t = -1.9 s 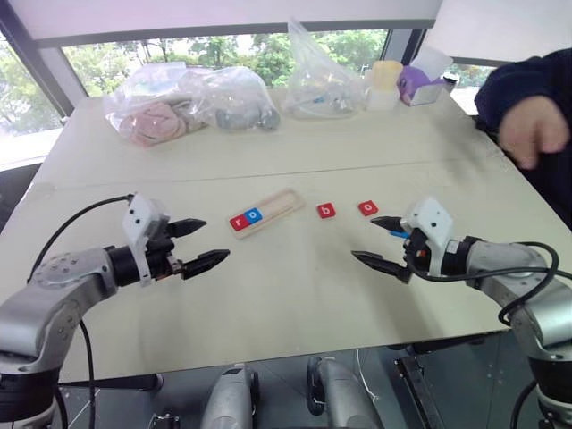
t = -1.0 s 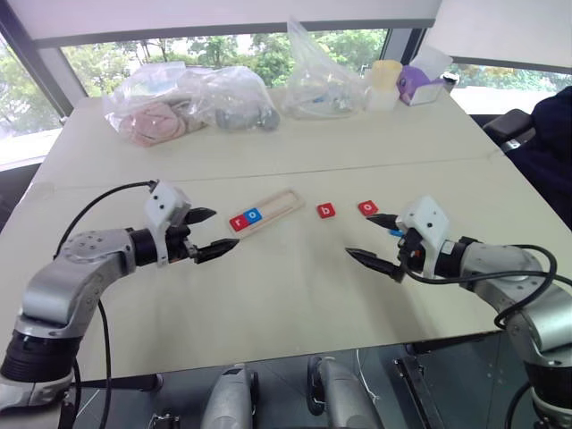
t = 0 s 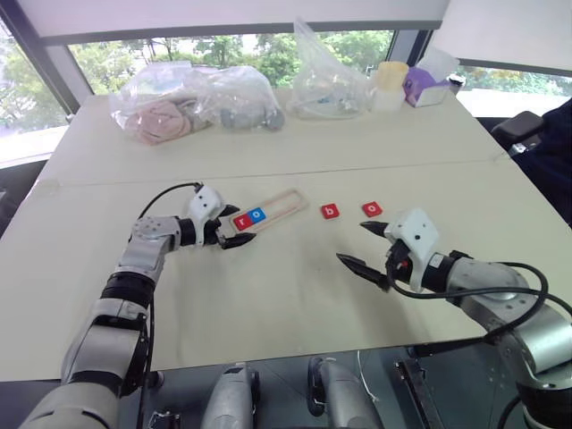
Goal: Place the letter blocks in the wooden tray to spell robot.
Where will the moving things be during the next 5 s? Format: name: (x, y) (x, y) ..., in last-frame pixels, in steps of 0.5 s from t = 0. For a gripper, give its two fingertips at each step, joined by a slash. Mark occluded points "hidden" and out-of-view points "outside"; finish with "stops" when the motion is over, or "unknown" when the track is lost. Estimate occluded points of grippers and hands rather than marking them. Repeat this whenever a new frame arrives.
wooden tray: (269, 214) (270, 215) (270, 227) (286, 264) (291, 275) (291, 277) (291, 277) (291, 277) (291, 277) (286, 277) (285, 277)
red letter r block: (243, 223) (244, 223) (242, 234) (253, 267) (257, 276) (257, 278) (256, 278) (256, 278) (256, 278) (251, 279) (250, 279)
blue letter o block: (256, 215) (257, 216) (257, 228) (270, 263) (275, 273) (275, 275) (274, 275) (274, 275) (274, 275) (269, 275) (268, 275)
left gripper: (240, 209)/(257, 234) (243, 210)/(259, 235) (242, 222)/(254, 248) (257, 253)/(264, 285) (262, 262)/(267, 295) (262, 260)/(267, 299) (265, 262)/(269, 302) (264, 243)/(270, 283) (240, 215)/(255, 258) (238, 218)/(255, 260) (236, 217)/(254, 259)
right gripper: (359, 223)/(335, 254) (358, 226)/(334, 256) (356, 225)/(333, 256) (354, 224)/(330, 255) (353, 223)/(331, 255) (352, 221)/(330, 253) (351, 219)/(329, 252) (343, 220)/(323, 253) (341, 202)/(314, 215) (334, 203)/(313, 214) (327, 206)/(312, 215)

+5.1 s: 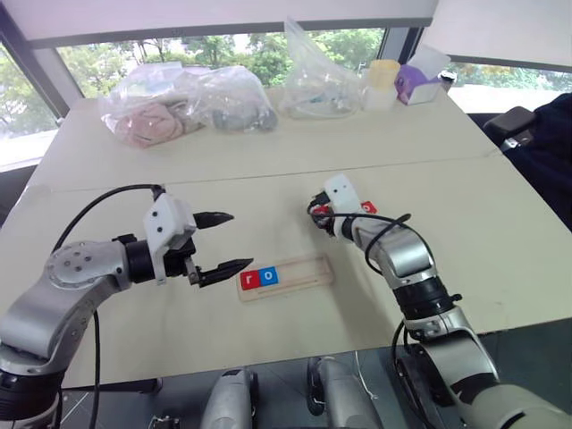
red letter b block: (322, 212) (361, 210) (368, 259) (380, 256) (370, 257) (367, 258) (367, 258) (367, 258) (367, 258) (353, 259) (311, 270)
left gripper: (235, 217)/(254, 259) (242, 223)/(260, 265) (244, 209)/(260, 251) (248, 209)/(264, 252) (247, 211)/(264, 252) (240, 225)/(254, 268) (230, 234)/(240, 280) (228, 239)/(239, 286) (227, 236)/(240, 283) (229, 233)/(241, 281) (223, 243)/(236, 289)
right gripper: (326, 206)/(312, 215) (366, 206)/(349, 213) (374, 254)/(357, 259) (385, 251)/(366, 256) (377, 251)/(359, 255) (376, 242)/(351, 266) (362, 241)/(358, 282) (361, 244)/(363, 282) (362, 240)/(364, 277) (352, 250)/(352, 268) (310, 258)/(312, 280)

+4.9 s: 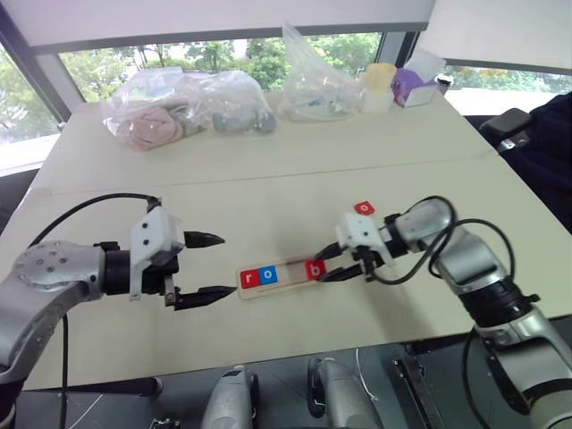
red letter b block: (316, 269) (292, 272) (288, 271) stops
left gripper: (225, 241)/(238, 288) (216, 248)/(229, 296) (219, 241)/(232, 289) (222, 237)/(237, 284) (224, 239)/(239, 286) (209, 241)/(223, 288) (210, 242)/(223, 289) (216, 244)/(228, 290) (223, 243)/(235, 290) (224, 243)/(238, 289) (226, 242)/(240, 288)
right gripper: (315, 257)/(316, 280) (290, 261)/(296, 282) (285, 260)/(289, 281) (284, 259)/(287, 281) (278, 228)/(280, 264) (283, 216)/(279, 253) (318, 202)/(304, 230) (360, 187)/(336, 203) (394, 182)/(361, 190) (384, 191)/(355, 197) (373, 199)/(350, 204)

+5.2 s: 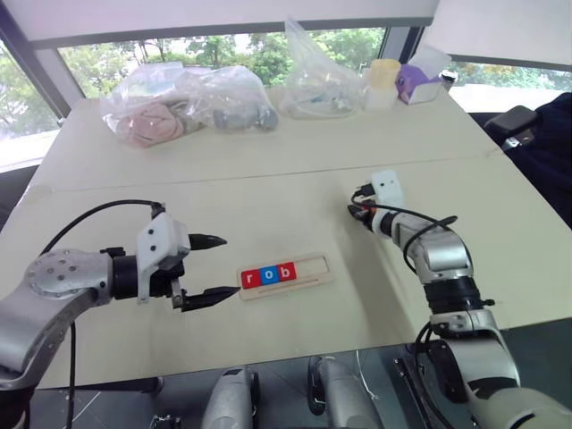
red letter o block: (365, 207) (367, 234) (368, 257) (366, 260) (366, 260) (366, 260) (362, 256) (320, 256) (306, 265) stops
left gripper: (227, 242)/(241, 288) (232, 240)/(244, 286) (238, 238)/(248, 283) (239, 238)/(249, 283) (239, 238)/(249, 283) (238, 238)/(248, 283) (236, 240)/(247, 286) (231, 246)/(243, 291) (232, 245)/(246, 291) (234, 238)/(248, 285) (235, 240)/(248, 286)
right gripper: (369, 202)/(348, 206) (374, 227)/(353, 230) (379, 248)/(355, 251) (383, 239)/(348, 254) (374, 232)/(356, 263) (361, 243)/(359, 279) (361, 248)/(362, 266) (318, 246)/(322, 267) (303, 256)/(307, 275) (300, 254)/(304, 277) (297, 248)/(304, 287)

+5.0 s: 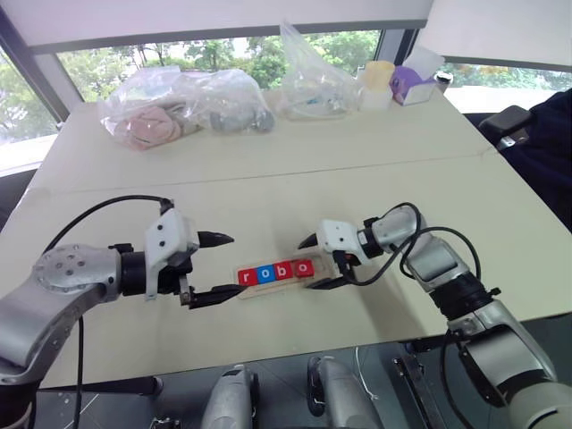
right gripper: (297, 248)/(304, 287) (299, 233)/(306, 272) (300, 239)/(308, 278) (300, 235)/(306, 274) (309, 231)/(313, 271) (311, 227)/(312, 265) (312, 223)/(310, 260) (312, 225)/(309, 262) (307, 228)/(306, 265) (388, 182)/(358, 206) (411, 214)/(376, 217)

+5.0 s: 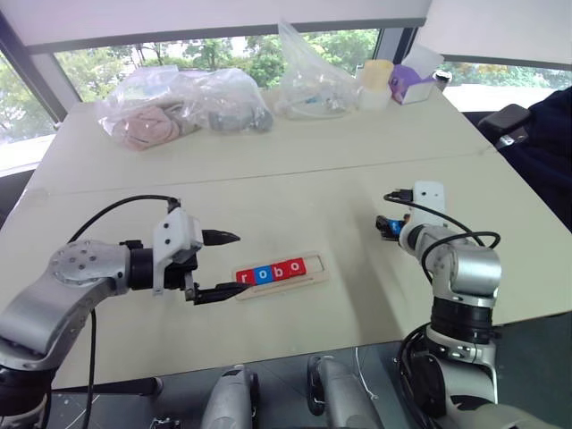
blue letter t block: (394, 228) (385, 236) (374, 247) (365, 256) (363, 259) (365, 260) (364, 260) (354, 259) (319, 265) (316, 264) (314, 263)
right gripper: (411, 214)/(376, 217) (397, 226)/(368, 231) (384, 239)/(361, 244) (375, 248)/(352, 256) (377, 242)/(348, 265) (371, 240)/(364, 277) (363, 243)/(360, 276) (353, 250)/(352, 269) (317, 255)/(321, 275) (315, 254)/(318, 274) (312, 254)/(315, 273)

